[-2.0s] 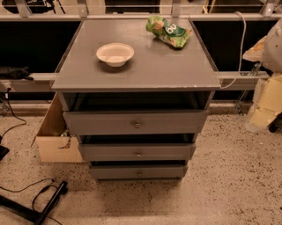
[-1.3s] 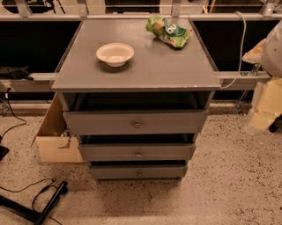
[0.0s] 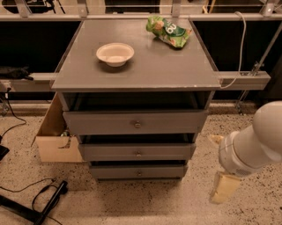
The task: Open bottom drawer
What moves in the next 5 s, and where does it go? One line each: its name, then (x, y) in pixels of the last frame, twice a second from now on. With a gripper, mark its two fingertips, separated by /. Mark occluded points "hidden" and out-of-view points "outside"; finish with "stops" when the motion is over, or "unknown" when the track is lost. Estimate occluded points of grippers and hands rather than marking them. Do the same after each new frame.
white gripper with yellow fingers: (209, 138)/(213, 201) (206, 153)/(208, 212) (203, 158)/(205, 215) (192, 170)/(198, 222) (186, 177)/(195, 223) (183, 182)/(193, 223) (181, 186)/(192, 223) (176, 189)/(191, 223) (173, 190)/(189, 223) (170, 189)/(187, 223) (166, 186)/(183, 221)

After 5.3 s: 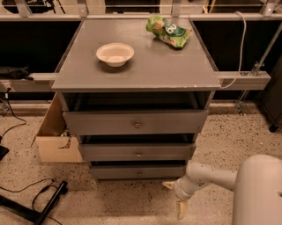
white gripper with yellow fingers: (163, 184)/(180, 218) (168, 176)/(182, 210) (172, 171)/(182, 205) (170, 167)/(180, 200) (168, 164)/(177, 196) (167, 162)/(174, 194) (166, 162)/(171, 188) (166, 164)/(170, 183) (168, 168)/(171, 180) (170, 171)/(172, 178) (171, 174)/(173, 179)

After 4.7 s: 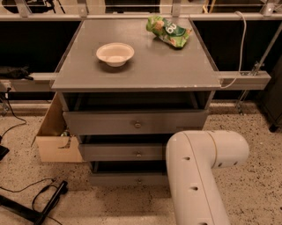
gray drawer with round knob: (139, 173) (139, 174) (139, 176) (139, 177) (139, 179) stops
white gripper with yellow fingers: (170, 172)/(172, 177) (171, 175)/(173, 180) (172, 178)/(174, 183) (173, 181)/(175, 186) (175, 184)/(176, 189) (175, 185)/(176, 190) (175, 185)/(176, 192) (175, 177)/(177, 202) (176, 176)/(178, 207) (177, 179)/(179, 207) (178, 185)/(180, 204)

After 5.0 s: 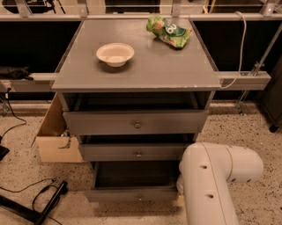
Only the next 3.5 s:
white gripper with yellow fingers: (178, 185)/(180, 204) (179, 190)/(181, 200) (180, 191)/(181, 199) (179, 191)/(181, 199) (180, 191)/(181, 199) (180, 191)/(181, 199) (181, 185)/(182, 206) (188, 180)/(190, 213)

